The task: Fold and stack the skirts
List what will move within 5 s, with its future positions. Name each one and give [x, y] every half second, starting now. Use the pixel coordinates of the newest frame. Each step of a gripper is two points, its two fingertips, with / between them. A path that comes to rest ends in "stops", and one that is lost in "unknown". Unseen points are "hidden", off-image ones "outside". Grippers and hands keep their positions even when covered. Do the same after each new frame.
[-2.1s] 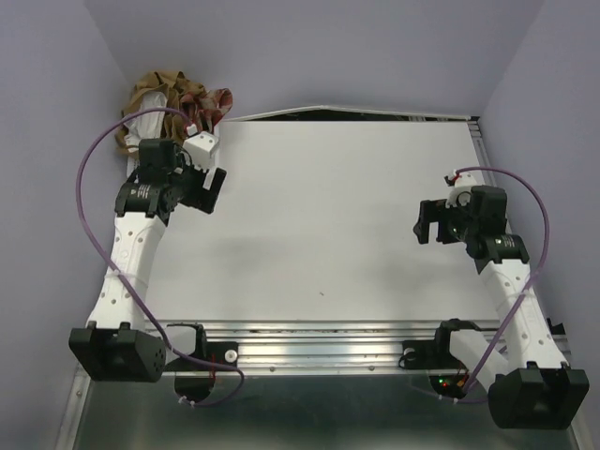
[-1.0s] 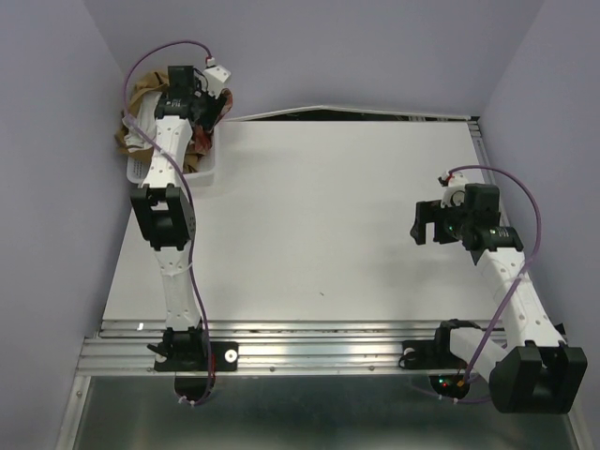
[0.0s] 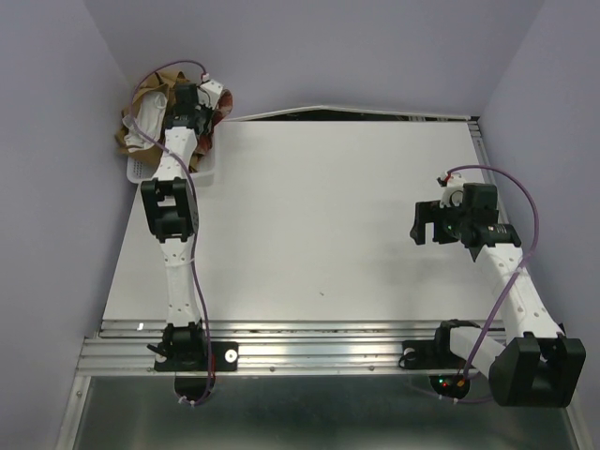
red plaid skirt: [204, 122] [201, 106] [191, 90] [275, 113] [333, 151] [315, 136] [319, 169] [329, 214] [335, 228] stops
robot's left gripper: [199, 124]/[199, 124] [188, 92]/[188, 92] [156, 23]/[156, 23] [260, 34]/[260, 34] [313, 78]/[313, 78] [293, 67]/[293, 67] [254, 45]/[254, 45] [351, 238]/[354, 263] [306, 192]/[318, 213] [285, 230]/[295, 239] [279, 201]/[287, 216]
robot's right gripper: [411, 232]/[442, 228] [411, 232]/[442, 227] [413, 230]/[444, 225] [414, 225]/[445, 222] [431, 211]/[463, 215] [431, 212]/[461, 216] [428, 212]/[459, 216] [426, 214]/[455, 214] [413, 230]/[431, 228] [408, 256]/[427, 245] [407, 254]/[418, 249]

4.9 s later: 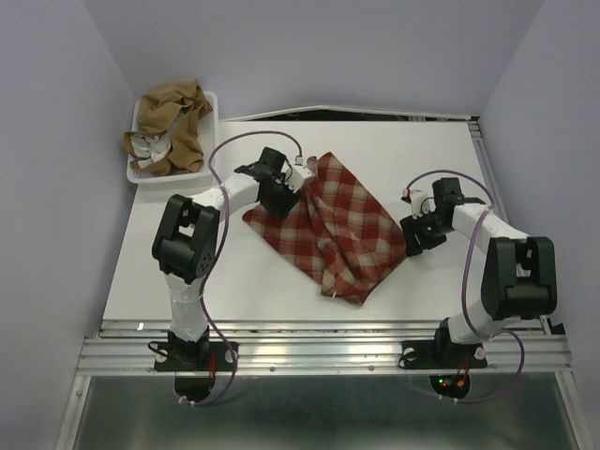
red plaid skirt: [335, 228] [335, 228] [335, 228] [335, 228] [334, 226] [331, 218] [324, 215] [322, 211] [323, 208] [328, 196] [333, 184]
robot's left gripper: [278, 208]/[287, 218] [312, 249]/[302, 270] [332, 272]/[314, 287] [351, 273]/[338, 281] [350, 278]/[347, 280] [347, 207]/[347, 207] [324, 172]/[324, 172] [314, 169]/[314, 169] [311, 164]/[311, 164] [286, 118]/[286, 118] [272, 131]/[272, 131]
robot's right gripper: [407, 254]/[421, 248] [405, 249]/[411, 247] [404, 247]/[410, 246] [404, 247]/[410, 246] [405, 245]/[409, 244] [409, 232]/[426, 228] [408, 226]/[428, 217] [397, 240]/[417, 225] [393, 224]/[396, 221] [426, 138]/[427, 137] [435, 123]/[436, 123]

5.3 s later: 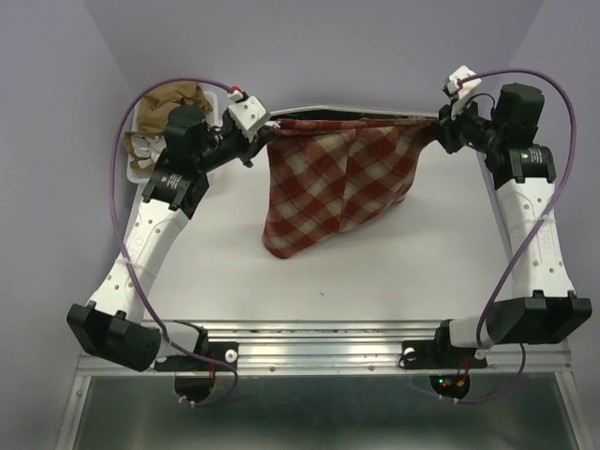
red plaid skirt: [336, 177] [352, 122] [358, 128] [319, 184] [319, 184] [319, 184] [324, 183] [338, 176] [337, 176] [335, 203] [344, 244]
robot's left gripper: [272, 129]/[272, 129] [288, 58]/[288, 58] [275, 112]/[278, 118] [249, 223]/[252, 257] [270, 206]/[279, 220] [260, 222]/[263, 231] [250, 229]/[252, 236] [277, 189]/[282, 200] [281, 181]/[285, 190] [301, 228]/[301, 230] [343, 278]/[343, 288]
robot's right gripper: [434, 125]/[435, 124] [433, 71]/[434, 70] [428, 111]/[442, 101] [422, 229]/[442, 200] [363, 208]/[373, 200] [363, 223]/[373, 217] [373, 223]/[383, 215] [401, 188]/[414, 180] [386, 198]/[399, 191] [384, 191]/[398, 185] [382, 200]/[394, 192]

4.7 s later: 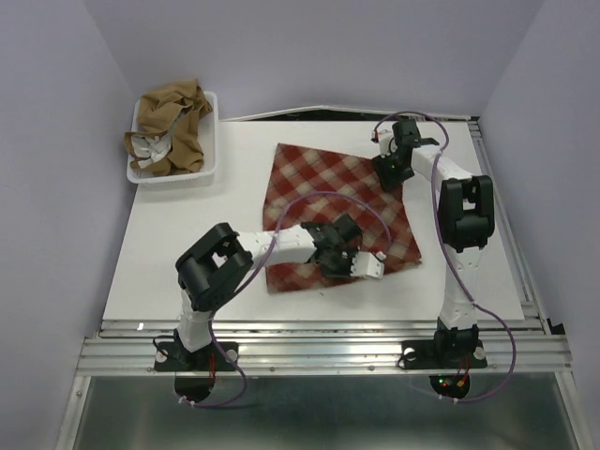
red plaid skirt: [336, 220] [344, 244] [344, 245] [344, 247] [344, 247] [344, 247] [344, 247] [334, 224] [324, 205] [329, 229] [331, 232]
robot's left gripper: [339, 271]/[338, 277] [322, 245]/[324, 254] [286, 218]/[291, 227] [275, 154]/[281, 166] [272, 162]/[279, 175] [272, 168]/[278, 181] [275, 180]/[275, 180] [260, 143]/[260, 143] [249, 135]/[249, 135] [254, 217]/[254, 217] [262, 235]/[262, 235]
robot's right gripper: [383, 189]/[396, 182] [383, 205]/[395, 197] [385, 226]/[396, 218] [382, 156]/[394, 145] [386, 187]/[395, 176] [388, 186]/[391, 182] [389, 185]/[390, 184] [385, 167]/[386, 166] [391, 151]/[392, 150] [390, 207]/[390, 205] [387, 210]/[393, 199]

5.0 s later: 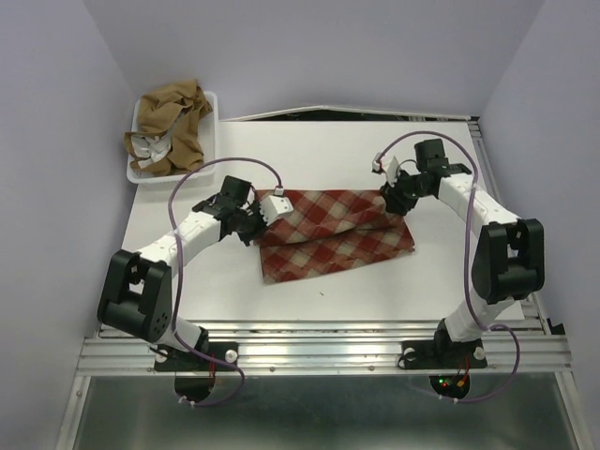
red plaid skirt: [331, 232] [331, 232] [331, 232] [331, 231] [333, 230] [334, 232] [328, 237] [328, 236] [332, 221] [335, 205] [342, 190]
robot's left gripper: [262, 235]/[262, 235] [264, 237]/[267, 248] [265, 241]/[268, 256] [260, 251]/[261, 255] [265, 232]/[265, 232] [277, 272]/[277, 272] [265, 265]/[267, 283] [257, 219]/[269, 232] [243, 217]/[255, 217] [243, 230]/[253, 227] [251, 222]/[264, 219]
robot's right gripper: [387, 210]/[393, 199] [395, 230]/[401, 204] [393, 248]/[394, 226] [393, 230]/[393, 229] [392, 192]/[393, 191] [409, 221]/[409, 219] [414, 235]/[416, 211] [389, 209]/[398, 190] [337, 235]/[346, 219] [354, 234]/[360, 219] [342, 182]/[354, 165]

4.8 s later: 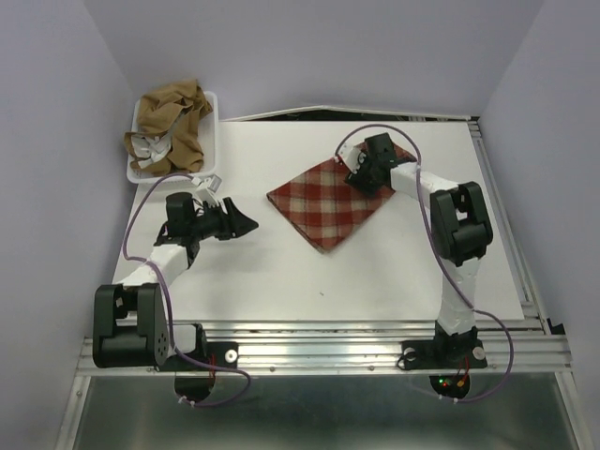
robot's left gripper: [247, 224]/[257, 223] [263, 218]/[280, 209] [273, 201]/[284, 186] [277, 195]/[290, 184] [307, 191]/[316, 210] [336, 225]/[335, 249] [343, 234]/[342, 241] [341, 218]/[341, 218] [342, 211]/[343, 215] [263, 174]/[284, 178] [268, 198]/[283, 189]
robot's right gripper: [363, 190]/[372, 173] [321, 201]/[336, 182] [326, 223]/[343, 208] [335, 210]/[358, 207] [369, 233]/[373, 237] [361, 237]/[362, 239] [357, 236]/[358, 237] [343, 233]/[344, 233] [331, 227]/[331, 227] stops

